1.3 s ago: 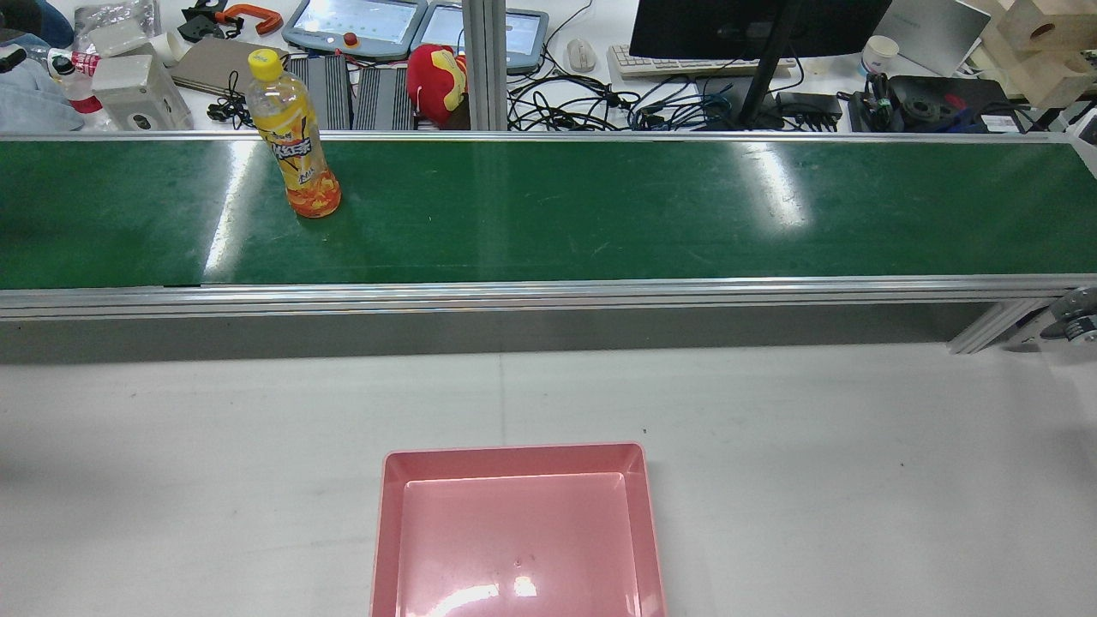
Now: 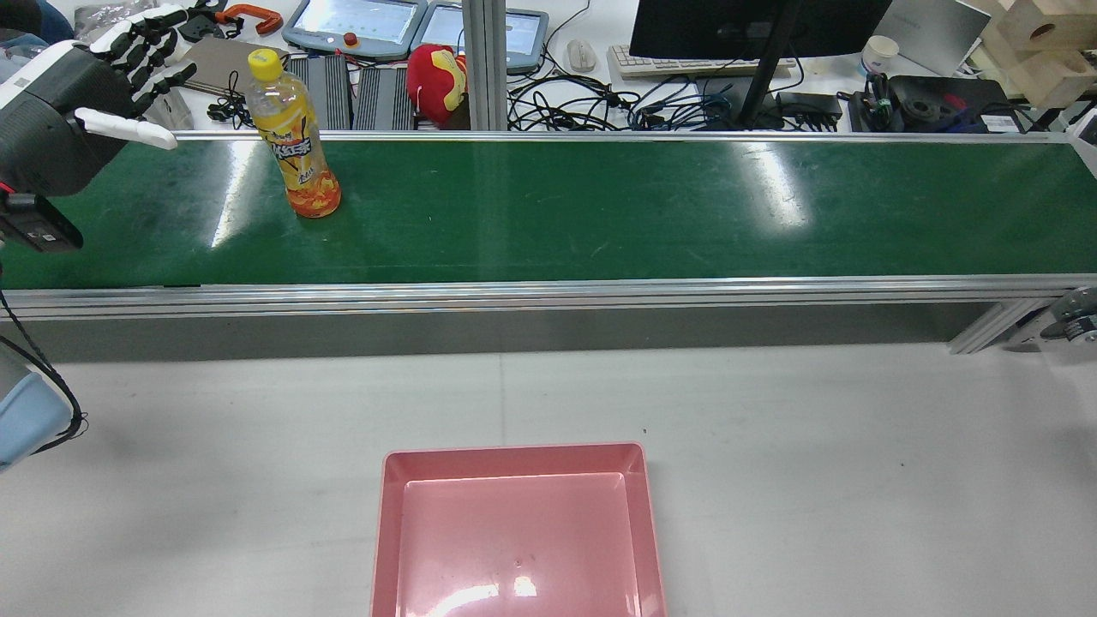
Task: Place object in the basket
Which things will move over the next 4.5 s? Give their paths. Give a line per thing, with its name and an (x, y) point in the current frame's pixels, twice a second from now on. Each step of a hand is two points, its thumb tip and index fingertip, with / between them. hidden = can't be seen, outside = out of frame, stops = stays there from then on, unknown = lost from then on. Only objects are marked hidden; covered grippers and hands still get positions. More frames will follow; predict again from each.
orange drink bottle with yellow cap: (295, 139) (296, 138) (297, 138) (298, 137) (305, 139) (311, 138) (352, 161) (416, 214) (493, 362) (500, 453)
five-fingered robot hand: (175, 142)/(213, 17) (223, 153)/(252, 34) (271, 164)/(291, 51) (319, 174)/(330, 67) (348, 166)/(354, 77) (348, 154)/(354, 95) (379, 180)/(393, 130) (441, 240)/(465, 186) (513, 397)/(547, 332) (529, 515)/(575, 409)

